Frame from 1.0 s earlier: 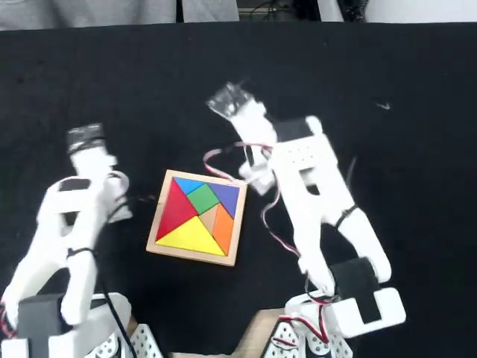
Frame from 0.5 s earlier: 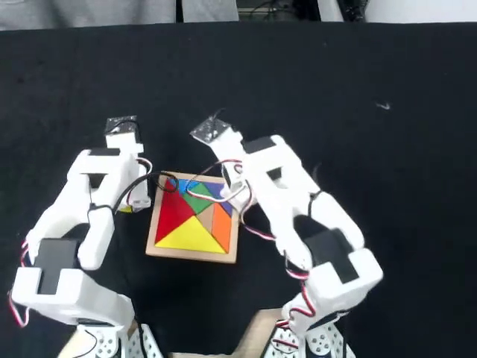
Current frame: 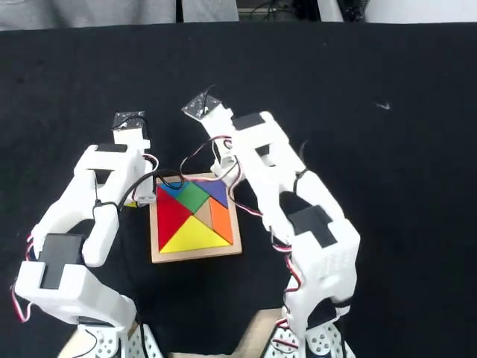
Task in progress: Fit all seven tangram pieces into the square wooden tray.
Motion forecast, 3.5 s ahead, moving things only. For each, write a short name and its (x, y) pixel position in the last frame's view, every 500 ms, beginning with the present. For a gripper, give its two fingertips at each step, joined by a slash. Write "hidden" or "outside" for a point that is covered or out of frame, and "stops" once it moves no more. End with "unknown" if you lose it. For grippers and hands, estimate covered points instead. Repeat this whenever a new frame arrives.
left gripper: (123, 205)/(128, 206) (76, 163)/(82, 163) (28, 121)/(35, 121) (42, 188)/(48, 189) (85, 192)/(91, 193) (103, 204)/(108, 205) (106, 228)/(111, 228) (107, 233)/(112, 233)
right gripper: (233, 186)/(238, 183) (284, 172)/(291, 169) (335, 157)/(344, 156) (334, 205)/(341, 204) (310, 189)/(316, 187) (298, 188)/(304, 186) (296, 213)/(302, 211) (296, 218)/(302, 216)

